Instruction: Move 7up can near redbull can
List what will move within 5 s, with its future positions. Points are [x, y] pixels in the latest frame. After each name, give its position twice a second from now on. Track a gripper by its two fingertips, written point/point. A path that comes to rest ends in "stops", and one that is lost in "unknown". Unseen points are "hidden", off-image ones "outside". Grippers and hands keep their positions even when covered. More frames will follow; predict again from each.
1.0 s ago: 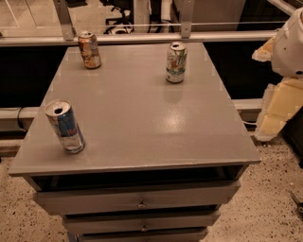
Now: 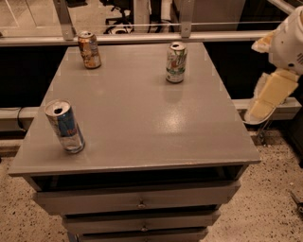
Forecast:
green and white 7up can: [176, 63] [176, 63] [176, 63] [176, 63] [176, 63] [174, 63] [175, 61] [171, 62] [158, 74] [129, 95] [106, 106]
robot gripper: [249, 119]/[253, 47] [229, 94]/[240, 35] [205, 72]/[222, 28] [187, 71]/[205, 34] [170, 71]/[187, 40] [162, 67]/[173, 45] [160, 62]/[167, 43] [156, 62]/[161, 42] [142, 74]/[147, 53] [114, 97]/[114, 77] [92, 110]/[88, 88]

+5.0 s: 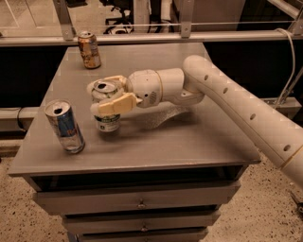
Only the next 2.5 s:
green and white 7up can: [106, 106] [97, 112] [91, 117] [88, 119] stops
robot gripper: [92, 110]/[88, 88] [84, 118]/[77, 95] [78, 125]/[70, 99] [77, 130]/[66, 98] [95, 129]/[76, 81] [111, 124]/[86, 66]

